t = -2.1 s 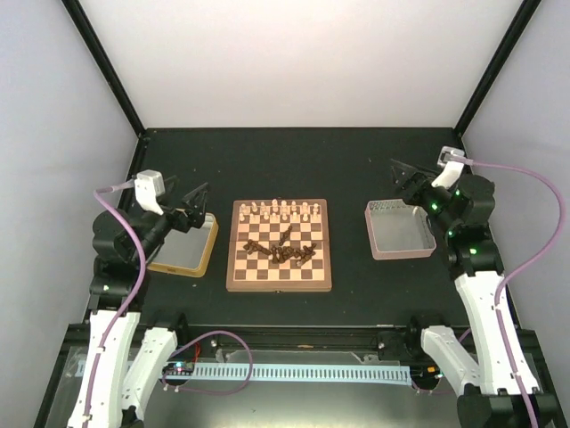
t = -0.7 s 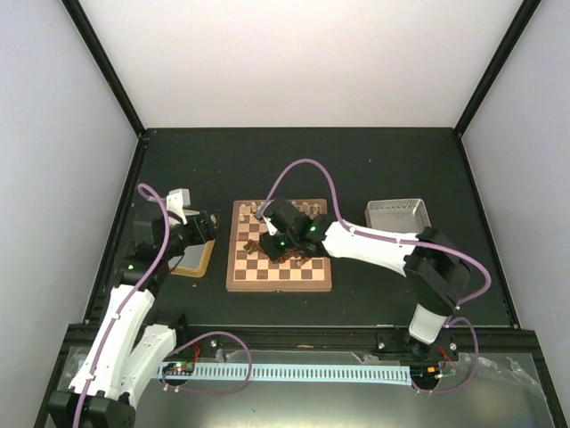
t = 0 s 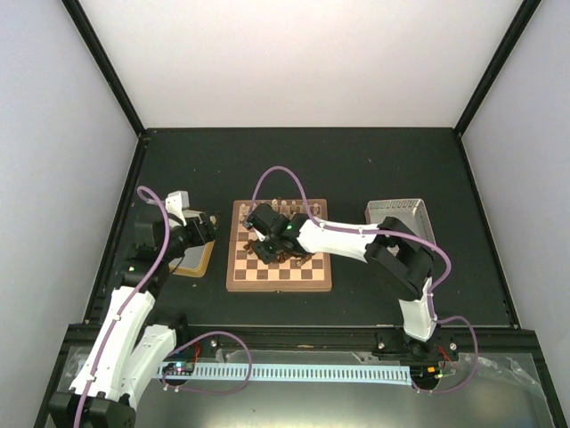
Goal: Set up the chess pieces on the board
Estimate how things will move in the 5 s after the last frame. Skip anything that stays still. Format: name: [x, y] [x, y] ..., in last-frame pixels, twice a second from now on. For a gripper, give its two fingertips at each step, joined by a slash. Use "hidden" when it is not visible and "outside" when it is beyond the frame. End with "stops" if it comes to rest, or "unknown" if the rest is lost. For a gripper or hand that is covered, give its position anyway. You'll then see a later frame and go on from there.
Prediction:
dark brown rook: [253, 248] [253, 248] hidden hidden hidden hidden hidden hidden [243, 242] stops
left gripper: [217, 225]/[210, 215] [217, 225]/[210, 215] [230, 230]/[224, 221] [242, 235]/[238, 227] [253, 239]/[252, 233] [256, 240]/[255, 235] [256, 240]/[255, 236] [248, 253]/[247, 248] [241, 269]/[240, 263] [242, 269]/[240, 262] [244, 257]/[245, 244]
right gripper: [252, 246]/[260, 256] [249, 245]/[257, 255] [252, 244]/[259, 253] [254, 243]/[260, 250] [256, 243]/[261, 248] [256, 243]/[260, 248] [257, 244]/[261, 251] [262, 243]/[267, 253] [267, 242]/[272, 252] [266, 240]/[272, 251] [265, 237]/[269, 244]

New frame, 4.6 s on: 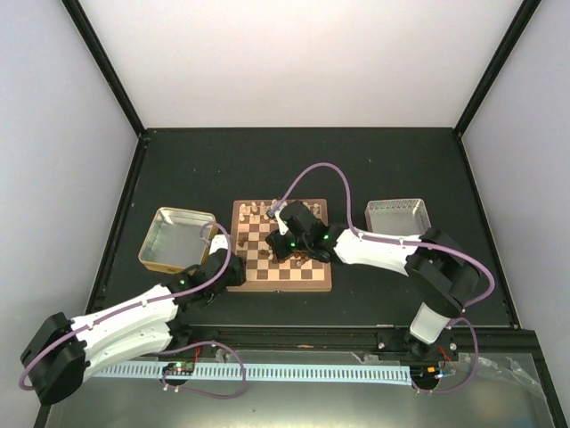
dark brown knight: hidden hidden [269, 236] [264, 229] [263, 226] [263, 226] [266, 231] [270, 236] [272, 239] [265, 218] [265, 209]
left gripper: [242, 269]/[240, 261] [245, 252]/[247, 238] [258, 247]/[261, 238] [265, 239]/[261, 233] [268, 234]/[262, 230] [268, 232]/[263, 229] [270, 237]/[265, 232] [273, 243]/[269, 238] [274, 246]/[271, 241] [273, 231]/[267, 224] [267, 216]/[261, 209]
right gripper: [266, 239]/[272, 249] [265, 236]/[268, 242] [265, 231]/[269, 235] [260, 222]/[264, 227] [258, 219]/[263, 224] [259, 219]/[263, 224] [262, 223]/[266, 228] [266, 228]/[270, 233] [268, 231]/[272, 235] [264, 208]/[267, 213] [265, 201]/[268, 207]

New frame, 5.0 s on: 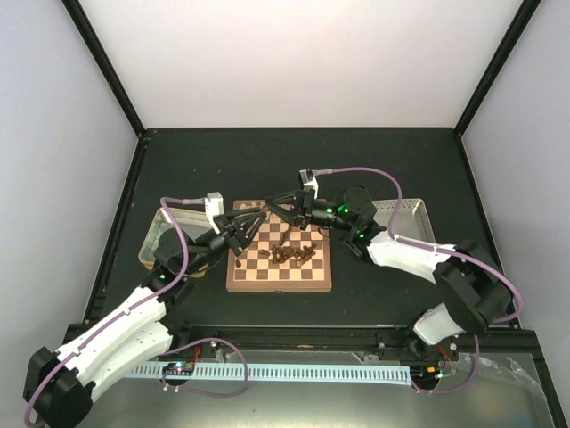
dark brown knight: [265, 209] [266, 209] [266, 217] [248, 266] hidden [252, 267] [251, 269] stops
left gripper: [266, 215]/[261, 208] [266, 212]/[264, 208] [265, 222]/[263, 218] [248, 267]/[246, 262] [249, 270]/[247, 266] [254, 268]/[248, 266] [254, 269]/[248, 267] [254, 271]/[248, 269] [254, 270]/[246, 268] [252, 260]/[244, 258] [249, 250]/[242, 247]
right gripper: [265, 201]/[268, 207] [267, 199]/[271, 208] [278, 201]/[284, 211] [314, 215]/[317, 228] [322, 224]/[325, 242] [317, 225]/[322, 243] [316, 225]/[321, 244] [315, 226]/[321, 244] [315, 226]/[321, 244] [318, 223]/[323, 241] [321, 220]/[326, 239]

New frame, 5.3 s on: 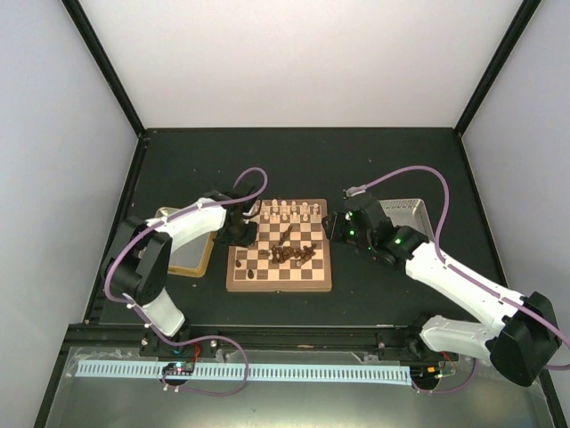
left gripper: [248, 244]/[240, 242] [259, 239]/[253, 235] [277, 231]/[273, 226] [277, 235]/[274, 229] [272, 235]/[265, 227] [240, 214]/[222, 209] [182, 186]/[155, 194] [162, 185]/[135, 199] [162, 186]/[134, 200] [164, 186]/[137, 199] [167, 185]/[139, 198]
right gripper: [322, 218]/[327, 237] [307, 220]/[312, 233] [283, 222]/[289, 229] [271, 224]/[277, 231] [272, 226]/[277, 231] [262, 230]/[267, 236] [234, 256]/[240, 263] [228, 271]/[236, 278] stops

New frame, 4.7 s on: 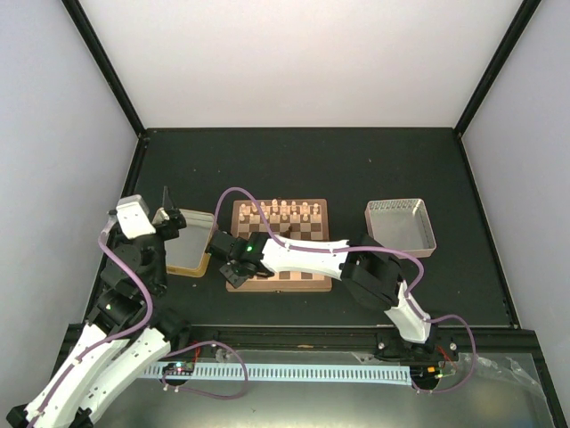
left gripper: [166, 185]/[138, 198] [167, 185]/[140, 197] [168, 185]/[141, 197] [174, 185]/[146, 196] [178, 184]/[150, 194] [180, 184]/[152, 193] [187, 185]/[158, 193] [233, 201]/[209, 198] [265, 213]/[252, 205] [272, 210]/[268, 206] [274, 215]/[272, 211]
right gripper: [230, 274]/[238, 280] [230, 274]/[239, 281] [233, 257]/[243, 268] [247, 250]/[257, 260] [251, 249]/[261, 258] [253, 250]/[261, 258] [256, 248]/[263, 253] [263, 218]/[266, 225] [265, 201]/[269, 208] [268, 196]/[272, 207] [271, 198]/[276, 212]

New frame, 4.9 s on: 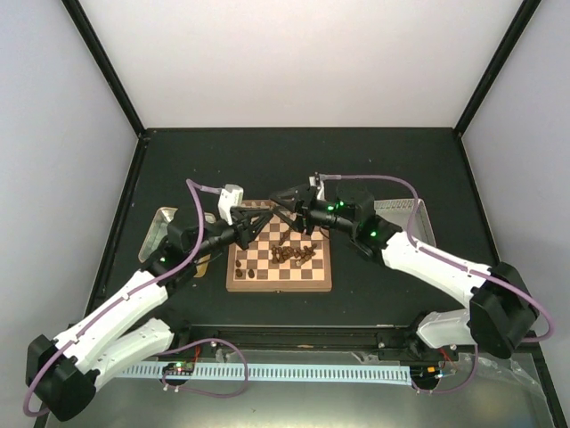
dark brown pawn: [273, 210] [281, 218] [283, 221] [284, 215] hidden hidden hidden hidden [251, 262] stops
left gripper: [273, 213]/[271, 210] [281, 226]/[280, 221] [283, 229]/[281, 224] [284, 221]/[282, 216] [277, 228]/[274, 224] [269, 236]/[266, 232] [262, 244]/[259, 241] [257, 254]/[252, 253] [254, 260]/[248, 259] [256, 259]/[248, 257] [252, 258]/[242, 255]
right gripper: [270, 196]/[275, 211] [278, 209]/[282, 215] [280, 214]/[284, 219] [282, 207]/[286, 213] [295, 210]/[300, 219] [308, 212]/[313, 225] [316, 215]/[323, 229] [316, 219]/[323, 233] stops

